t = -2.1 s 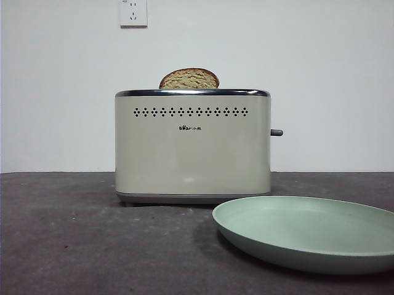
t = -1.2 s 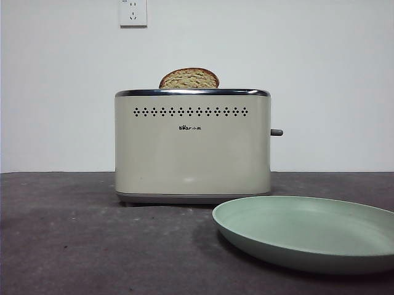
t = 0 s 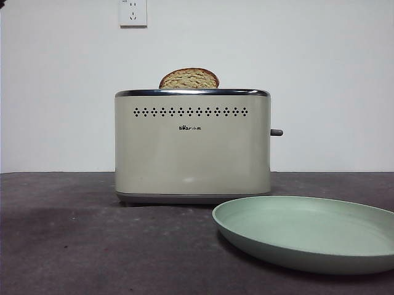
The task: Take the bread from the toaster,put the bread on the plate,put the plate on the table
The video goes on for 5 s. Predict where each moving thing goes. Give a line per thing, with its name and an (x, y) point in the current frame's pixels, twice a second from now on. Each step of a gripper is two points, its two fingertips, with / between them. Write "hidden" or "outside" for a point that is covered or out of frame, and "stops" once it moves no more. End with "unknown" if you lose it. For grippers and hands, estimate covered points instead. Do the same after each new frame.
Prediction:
slice of bread: (189, 104) (189, 104) (189, 104) (189, 104) (189, 104) (189, 104) (190, 104) (187, 78) (167, 0) (125, 0) (92, 2)
left gripper: (4, 4)/(12, 0) (7, 17)/(17, 0) (61, 20)/(76, 0) (118, 28)/(137, 6) (154, 52)/(175, 35) (167, 81)/(188, 72) (181, 84)/(186, 82) (181, 60)/(184, 60) outside outside outside
right gripper: outside (390, 11)/(393, 22) (390, 12)/(393, 22) (391, 12)/(393, 22) (393, 12)/(393, 23) outside outside outside (383, 66)/(393, 78) (360, 148)/(393, 160) (354, 200)/(381, 208)

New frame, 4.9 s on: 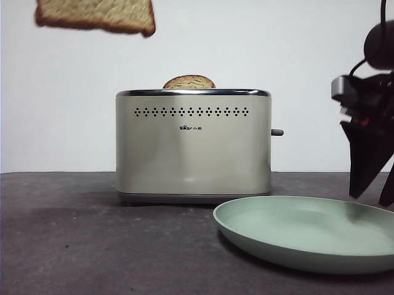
slice of bread: (95, 0) (66, 13) (68, 9) (89, 0) (153, 24) (185, 110) (186, 120) (190, 192) (183, 233) stops
pale green plate: (316, 234) (316, 234) (310, 233) (264, 178) (208, 146) (189, 142) (188, 143) (188, 197) (180, 236) (180, 240) (180, 240)
left gripper: outside outside outside outside outside (167, 85)/(179, 69) (157, 78)/(185, 51) (143, 10)/(169, 15) outside outside outside
right gripper: (354, 197)/(384, 206) (356, 216)/(364, 219) (358, 218)/(364, 221) (320, 162)/(326, 163) (276, 131)/(282, 133) (261, 123)/(267, 125) (262, 125)/(268, 127) (259, 166)/(265, 167) (251, 189)/(262, 192) (254, 139)/(278, 150) (291, 6)/(317, 7)

